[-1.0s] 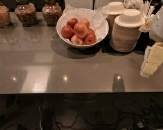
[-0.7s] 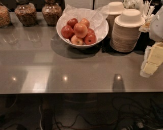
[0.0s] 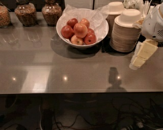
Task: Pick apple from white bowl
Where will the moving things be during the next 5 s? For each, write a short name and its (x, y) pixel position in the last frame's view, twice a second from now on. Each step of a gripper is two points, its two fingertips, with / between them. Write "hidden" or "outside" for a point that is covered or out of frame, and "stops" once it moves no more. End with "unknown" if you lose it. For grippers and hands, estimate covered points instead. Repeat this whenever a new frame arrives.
robot gripper with yellow fingers: (133, 68)/(133, 63) (119, 57)/(120, 52) (108, 47)/(108, 43) (100, 44)/(101, 40) (92, 42)/(93, 38) (86, 40)/(87, 36) (82, 40)/(83, 36) (80, 39)/(81, 34) (79, 39)/(80, 34) (79, 41)/(80, 34) (80, 39)/(81, 32)

